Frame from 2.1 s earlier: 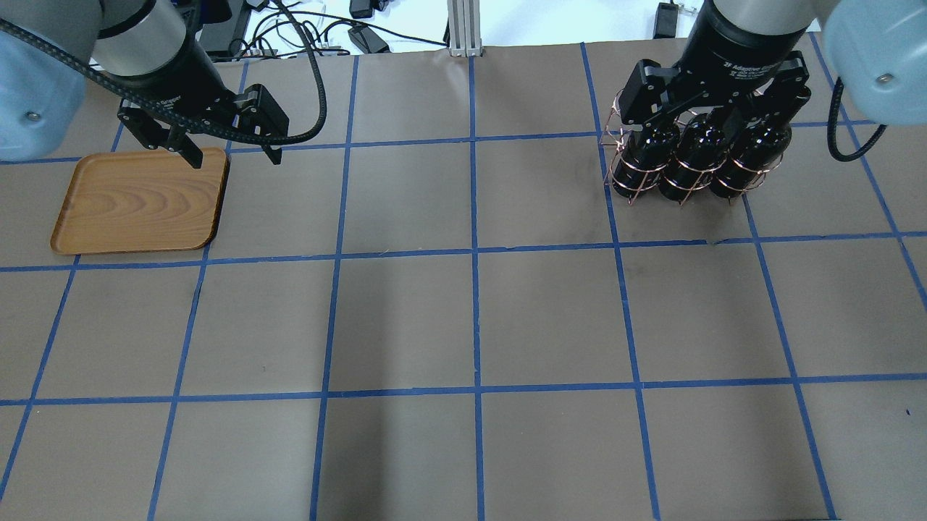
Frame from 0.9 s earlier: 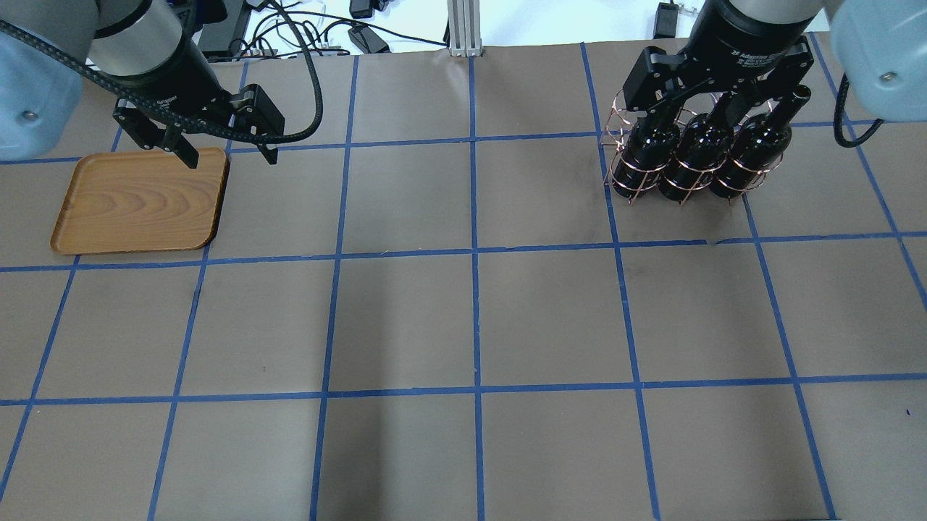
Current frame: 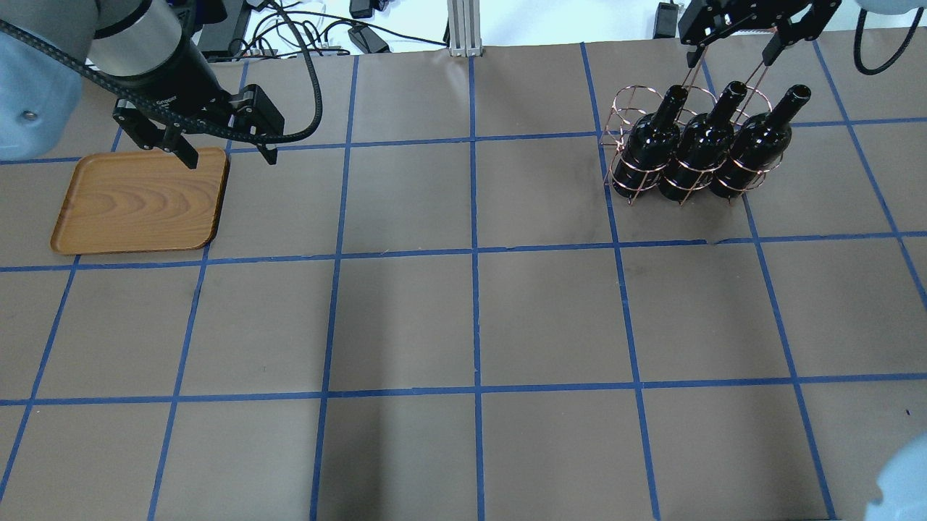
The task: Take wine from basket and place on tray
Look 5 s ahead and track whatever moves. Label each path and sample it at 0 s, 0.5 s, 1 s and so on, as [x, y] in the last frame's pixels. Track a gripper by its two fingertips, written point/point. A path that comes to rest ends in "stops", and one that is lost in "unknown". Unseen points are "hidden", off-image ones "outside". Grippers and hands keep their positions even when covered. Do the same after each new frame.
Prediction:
dark wine bottle: [701, 146] [701, 146] [701, 146] [702, 145] [712, 128] [732, 98] [688, 126] [581, 164] [498, 186] [465, 216] [456, 229]
robot's left gripper: [198, 162]/[271, 158] [198, 163]/[271, 159] [198, 165]/[271, 161] [197, 166]/[270, 161] [197, 166]/[270, 161] [197, 165]/[270, 161] [196, 165]/[269, 160] [182, 160]/[256, 155] [124, 154]/[200, 153] [103, 154]/[179, 153] [99, 155]/[174, 154]
robot's right gripper: [696, 58]/[768, 56] [711, 73]/[775, 71] [705, 93]/[765, 91] [716, 97]/[747, 96] [731, 79]/[754, 78] [770, 20]/[797, 18] [708, 60]/[735, 60] [585, 107]/[610, 110] [488, 136]/[511, 141] [451, 165]/[473, 171] [450, 192]/[472, 197]

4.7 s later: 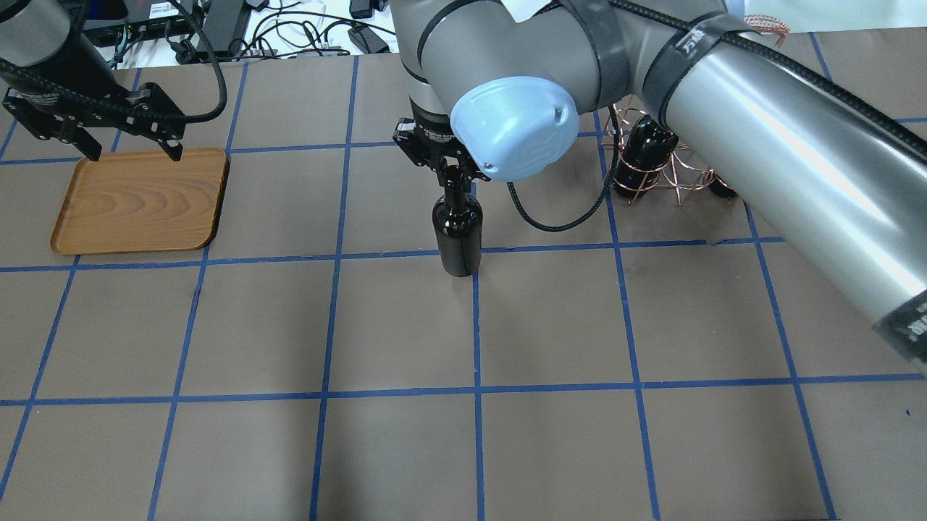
robot's left gripper: [100, 154]/[176, 154] [99, 156]/[174, 155] [98, 157]/[174, 157] [99, 159]/[175, 158] [111, 150]/[187, 151] [190, 133]/[265, 139] [291, 147]/[363, 150] [368, 164]/[437, 166] [403, 186]/[467, 188] [423, 198]/[478, 201] [431, 201]/[471, 203]
robot's right gripper: [449, 178]/[471, 183] [449, 192]/[471, 197] [446, 188]/[468, 193] [430, 175]/[484, 188] [487, 128]/[556, 141] [604, 105]/[681, 109] [630, 113]/[709, 111] [632, 134]/[712, 133] stops

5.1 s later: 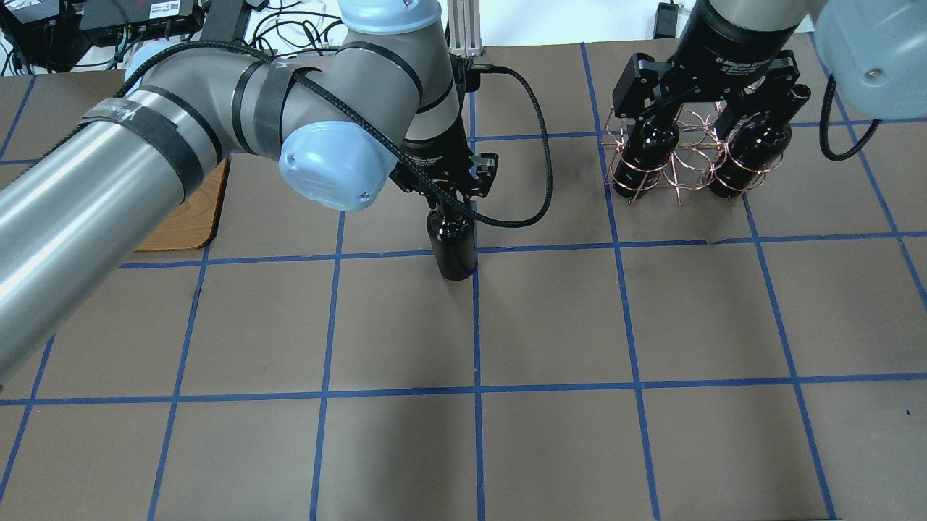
dark wine bottle: [452, 234] [445, 218] [381, 179] [281, 147] [185, 146] [108, 147] [111, 159] stops
robot's left gripper: [434, 201]/[468, 203] [436, 196]/[458, 197] [370, 137]/[392, 138] [222, 95]/[243, 96] [95, 93]/[117, 95] [45, 107]/[65, 109] [50, 121]/[69, 123] [56, 124]/[75, 126] [36, 115]/[81, 118] outside/[54, 117] [37, 112]/[112, 114]

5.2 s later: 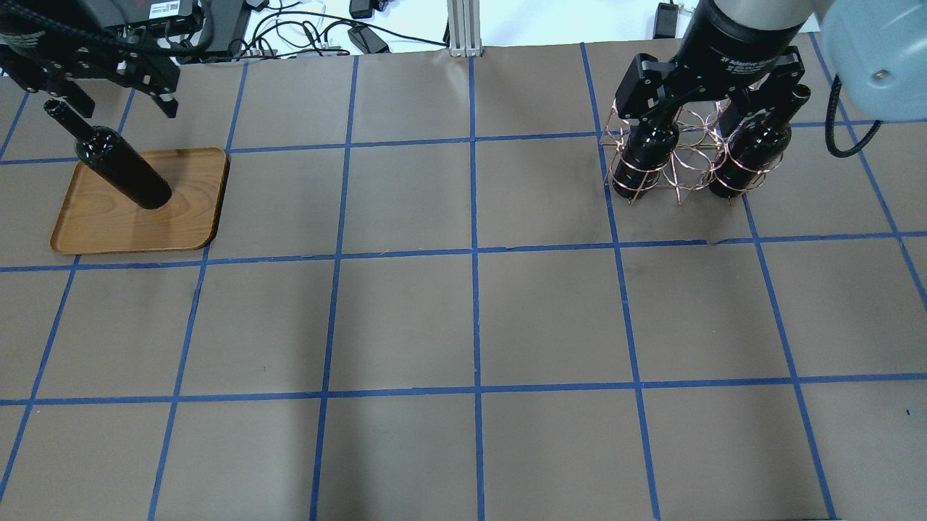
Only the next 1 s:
robot's left gripper: [91, 111]/[169, 111] [200, 120]/[274, 116] [202, 123]/[277, 118]

